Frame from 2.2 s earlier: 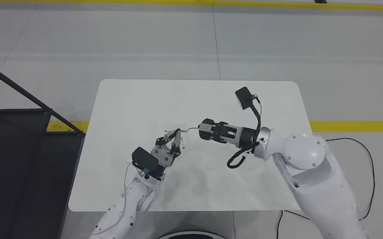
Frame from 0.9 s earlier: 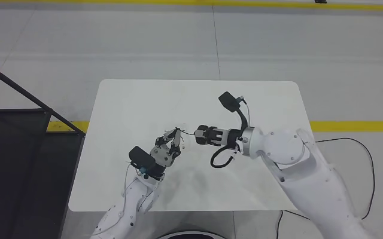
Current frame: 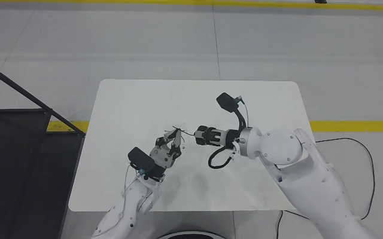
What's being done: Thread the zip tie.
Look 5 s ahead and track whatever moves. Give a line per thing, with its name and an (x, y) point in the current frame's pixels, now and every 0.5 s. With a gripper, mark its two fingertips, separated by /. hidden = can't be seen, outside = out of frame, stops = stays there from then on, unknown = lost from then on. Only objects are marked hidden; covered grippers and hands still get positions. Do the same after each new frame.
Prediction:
black zip tie: (187, 133) (188, 133) (183, 132) (176, 128) (177, 128) (179, 128) (177, 128) (178, 128) (177, 128) (174, 126) (173, 127)
robot's left gripper: (179, 128)/(180, 128) (180, 130)/(181, 131) (180, 130)/(180, 130) (168, 122)/(169, 122) (169, 122)/(169, 122) (177, 124)/(178, 124) (178, 126)/(178, 126) (179, 126)/(179, 126) (178, 126)/(179, 126) (175, 122)/(182, 133) (168, 125)/(175, 149)
robot's right gripper: (195, 133)/(195, 133) (194, 130)/(194, 130) (194, 130)/(196, 131) (194, 127)/(215, 133) (195, 129)/(215, 135) (190, 149)/(204, 134) (184, 145)/(192, 138) (182, 146)/(188, 140) (184, 143)/(185, 142) (185, 142)/(185, 142) (189, 140)/(190, 140)

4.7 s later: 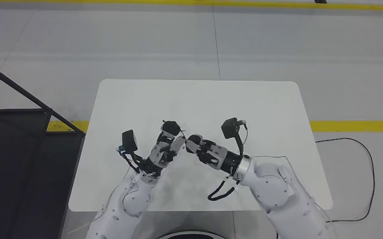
black zip tie: (173, 125) (173, 128) (173, 132) (199, 134) (192, 125) (185, 120) (175, 121) (174, 122) (173, 123) stops
black zip tie: (185, 137) (187, 141) (190, 144) (203, 145) (199, 141) (193, 139) (187, 141) (186, 141) stops
robot's left gripper: (172, 122)/(183, 140) (164, 125)/(164, 147) (161, 121)/(159, 139) (158, 117)/(169, 145) (155, 124)/(186, 158) (151, 124)/(186, 158) (154, 129)/(181, 143) (161, 129)/(185, 142) (165, 130)/(185, 141) (167, 130)/(182, 138) (170, 131)/(179, 136)
robot's right gripper: (185, 141)/(186, 141) (192, 145)/(192, 145) (198, 149)/(197, 149) (211, 155)/(210, 154) (204, 146)/(204, 146) (201, 147)/(201, 147) (195, 148)/(194, 149) (194, 149)/(194, 149) stops

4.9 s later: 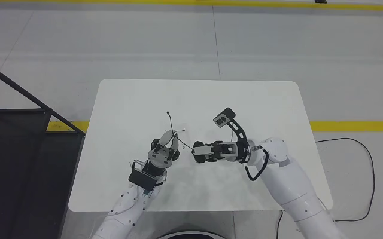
black zip tie: (171, 124) (172, 123) (173, 122) (179, 129) (186, 139) (192, 149) (193, 156) (191, 156) (172, 121) (182, 121) (187, 122)
black zip tie: (184, 143) (184, 143) (184, 142) (189, 142) (196, 142) (202, 141) (208, 142) (208, 140) (191, 125) (193, 126) (192, 129)
robot's left gripper: (170, 131)/(179, 136) (170, 131)/(178, 135) (169, 131)/(178, 135) (175, 133)/(175, 133) (184, 147)/(184, 148) (188, 162)/(188, 162) (189, 169)/(189, 169) (187, 171)/(188, 171) (140, 148)/(181, 172) (91, 146)/(143, 164) (87, 136)/(135, 155)
robot's right gripper: (192, 151)/(192, 151) (192, 150)/(192, 151) (193, 149)/(192, 149) (195, 145)/(195, 145) (202, 139)/(202, 139) (209, 136)/(209, 136) (218, 134)/(218, 134) (219, 135)/(218, 135) (201, 130)/(200, 130) (196, 127)/(196, 127) (198, 129)/(198, 129)

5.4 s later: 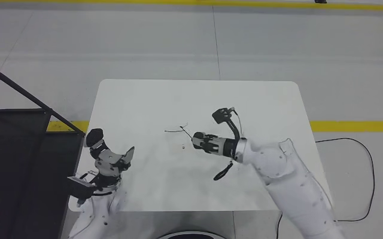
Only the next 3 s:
black zip tie: (188, 134) (184, 135) (180, 137) (177, 139) (174, 141) stops
robot's left gripper: (88, 131)/(135, 151) (93, 123)/(128, 145) stops
robot's right gripper: (191, 139)/(192, 139) (190, 137)/(190, 137) (185, 147)/(185, 147) (178, 148)/(181, 146) (174, 150)/(181, 145) (166, 156)/(187, 140) (167, 149)/(205, 126)

